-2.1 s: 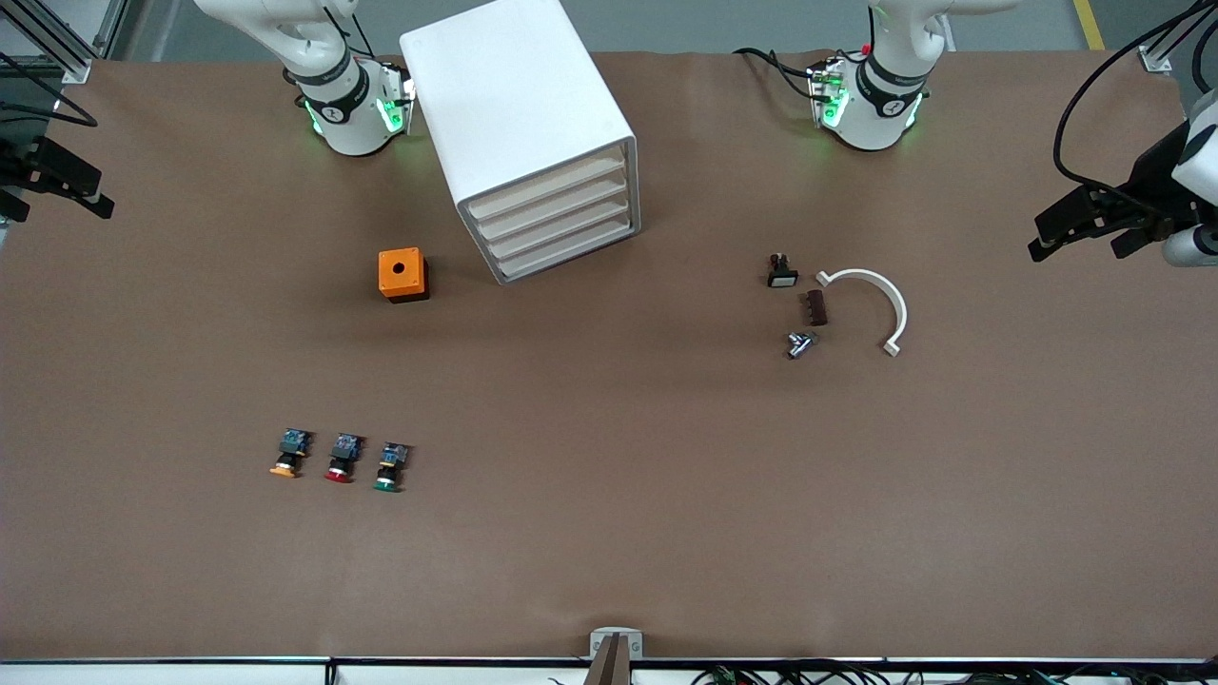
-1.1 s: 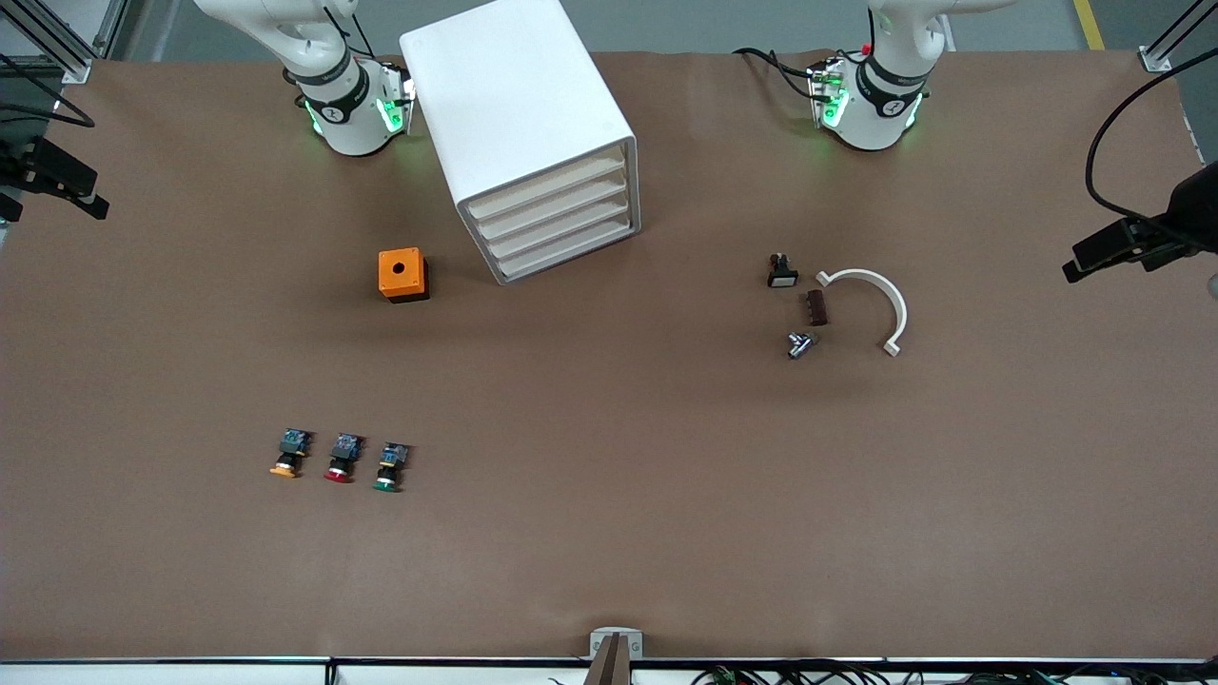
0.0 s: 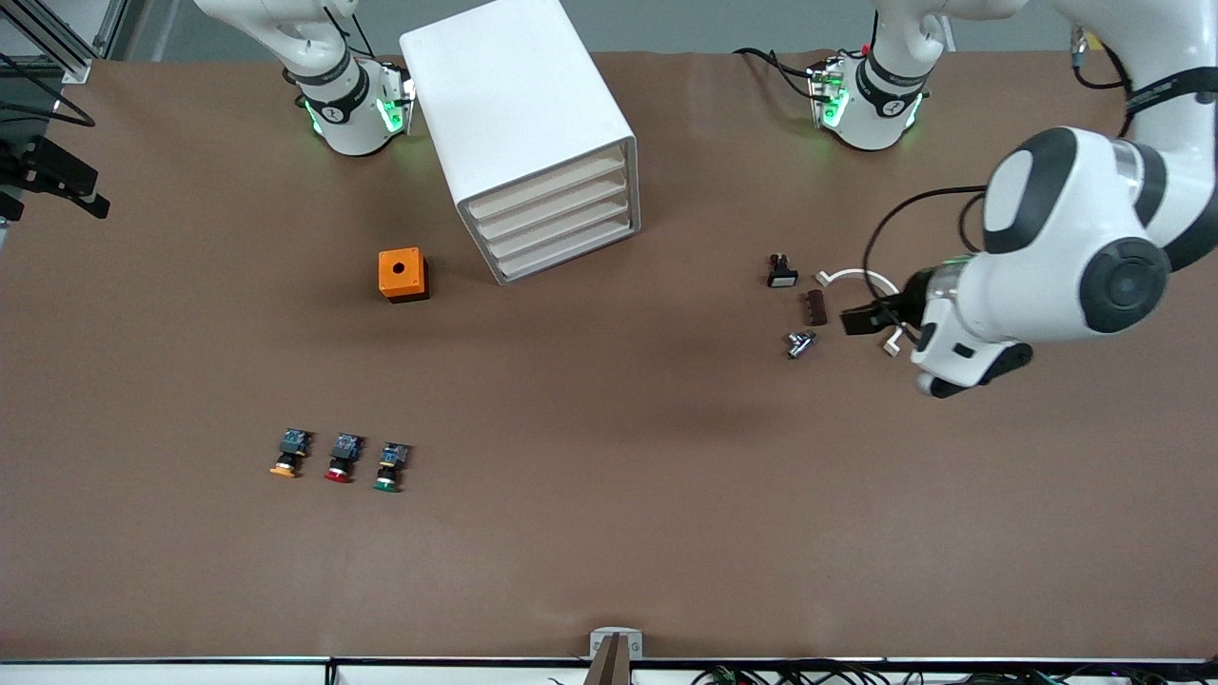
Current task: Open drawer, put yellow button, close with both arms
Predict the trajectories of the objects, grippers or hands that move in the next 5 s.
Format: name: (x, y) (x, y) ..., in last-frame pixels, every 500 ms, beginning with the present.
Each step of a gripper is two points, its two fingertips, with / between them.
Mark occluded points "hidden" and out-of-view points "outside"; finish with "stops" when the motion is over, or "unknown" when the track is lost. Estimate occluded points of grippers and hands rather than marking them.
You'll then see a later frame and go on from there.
white cabinet drawer: (518, 118) (518, 118) (518, 118) (518, 118) (518, 118) (518, 118) (518, 118) (518, 118) (532, 149) (549, 185) (556, 201)
robot's left gripper: (847, 315)/(905, 291) (725, 283)/(763, 232) (648, 249)/(665, 192) (625, 242)/(628, 198) (605, 216)/(606, 190) (588, 192)/(587, 168) (576, 167)/(575, 151) (571, 163)/(570, 158) (577, 184)/(576, 180) (598, 224)/(597, 220) (605, 248)/(603, 235)
robot's right gripper: (24, 214)/(104, 212) (24, 213)/(105, 211) (25, 213)/(104, 210) (25, 213)/(103, 210) (72, 260)/(142, 259) (125, 354)/(188, 357) (187, 411)/(240, 420) (236, 432)/(283, 443) (260, 442)/(305, 454) (268, 445)/(313, 456) (281, 442)/(311, 450)

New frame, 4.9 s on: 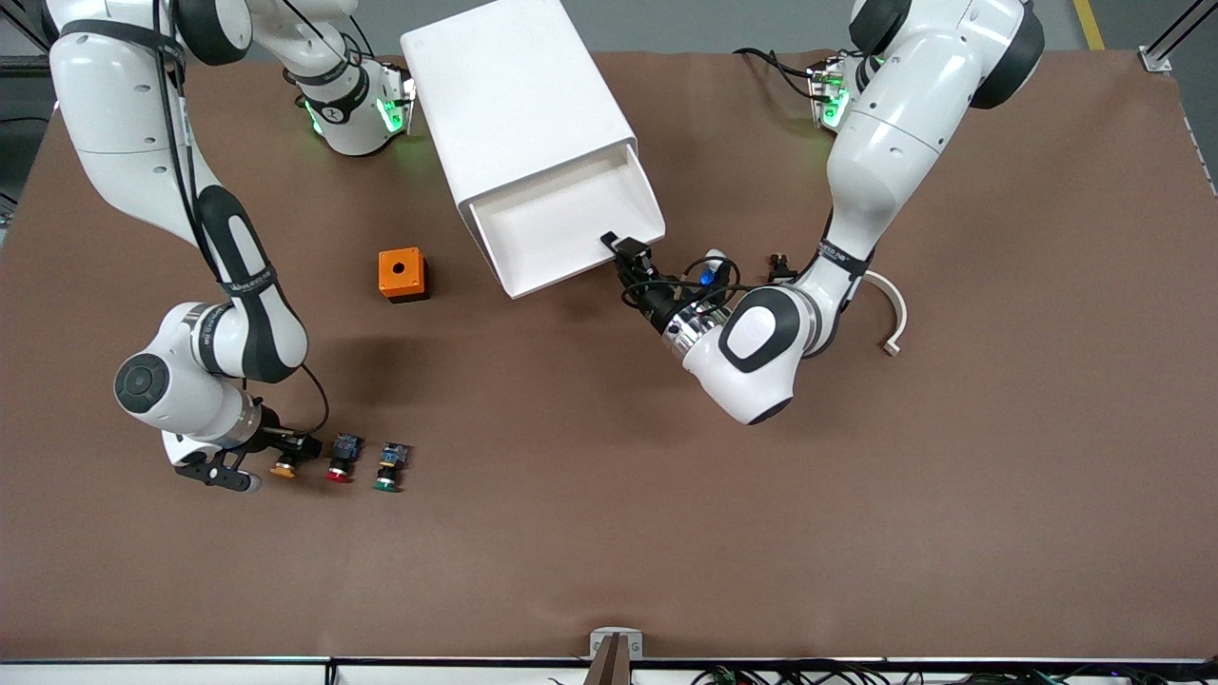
yellow push button: (291, 453) (298, 450) (389, 374) (480, 299) (559, 241) (573, 229) stops
robot's left gripper: (605, 240)/(604, 233) (608, 276)/(611, 240) (604, 290)/(623, 241) (611, 301)/(648, 254) (624, 311)/(668, 272) (631, 341)/(675, 303) (637, 346)/(682, 309) (642, 347)/(688, 310) (646, 347)/(692, 311) (632, 351)/(682, 318) (618, 347)/(667, 314)
robot's right gripper: (275, 442)/(314, 452) (293, 438)/(312, 443) (328, 377)/(347, 390) (480, 283)/(496, 302) (567, 226)/(580, 246) (580, 215)/(591, 235) (581, 220)/(592, 241) (581, 211)/(601, 248) (497, 229)/(538, 274) (303, 268)/(365, 291) (160, 273)/(231, 280)

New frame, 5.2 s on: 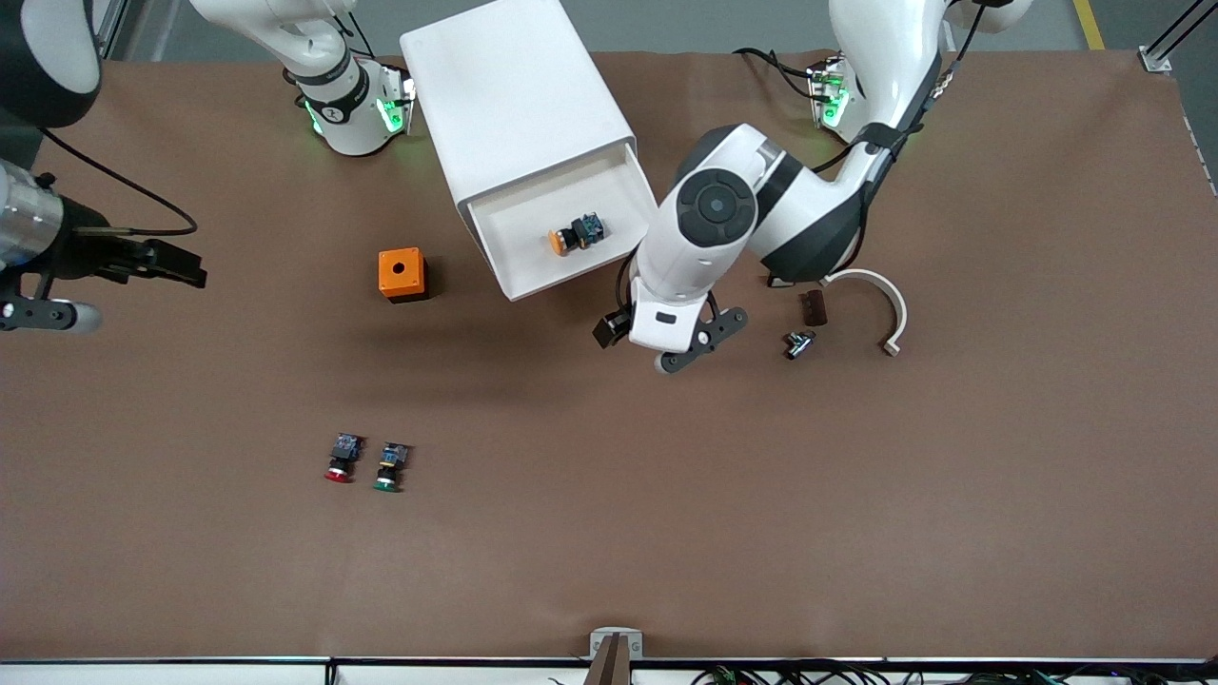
yellow push button: (577, 234) (577, 234) (567, 216) (554, 194) (548, 183) hidden hidden hidden hidden hidden hidden
white cabinet drawer: (558, 204) (558, 204) (549, 185) (536, 158) (524, 132) (518, 118) stops
robot's left gripper: (612, 336)/(660, 304) (590, 301)/(638, 272) (568, 273)/(616, 246) (552, 248)/(599, 222) (540, 227)/(586, 199) (534, 219)/(577, 189) (537, 238)/(579, 205) (643, 291)/(695, 257) (789, 317)/(848, 288) (903, 344)/(967, 325) (987, 341)/(1053, 328)
robot's right gripper: (128, 276)/(200, 279) (65, 275)/(138, 275) (47, 275)/(123, 276) (48, 271)/(123, 276) (29, 255)/(107, 260) (16, 237)/(97, 240) (3, 225)/(88, 224) (11, 222)/(94, 219) (17, 206)/(100, 203) (27, 204)/(109, 202) (28, 204)/(109, 202)

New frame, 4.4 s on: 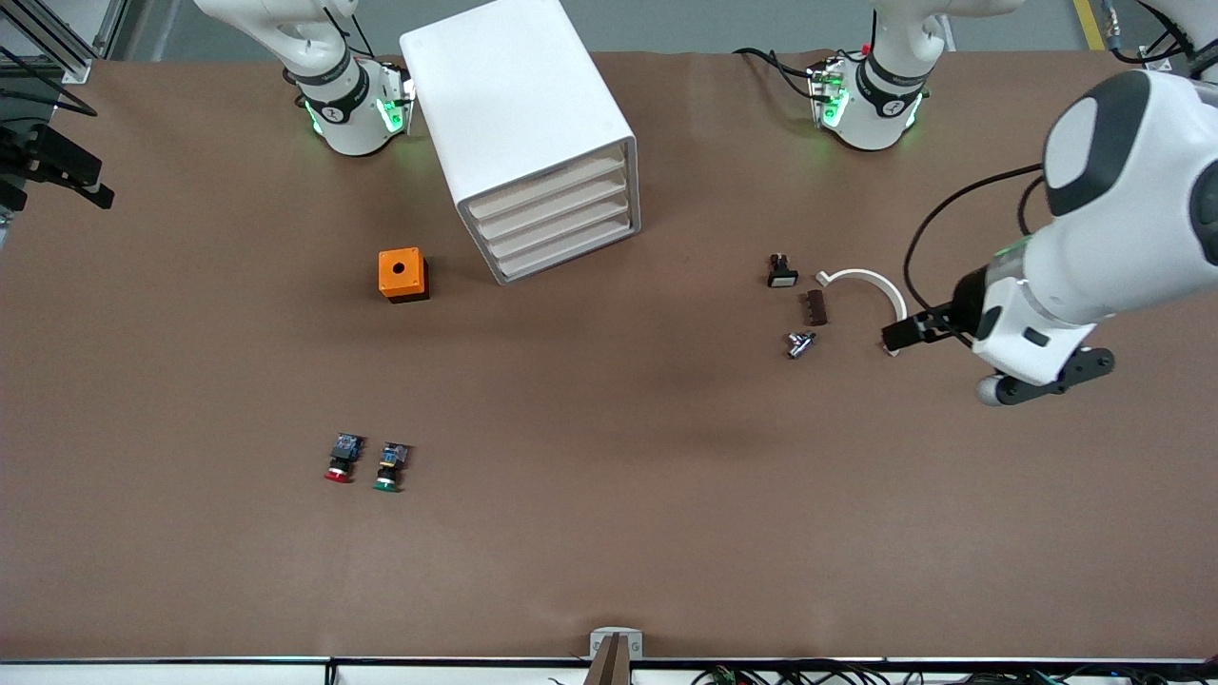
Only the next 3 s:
robot's left gripper: (887, 341)/(951, 321) (981, 344)/(1047, 331) (1002, 323)/(1069, 311) (1014, 297)/(1084, 286) (1022, 286)/(1094, 276) (1024, 273)/(1100, 266) (1024, 265)/(1101, 260)

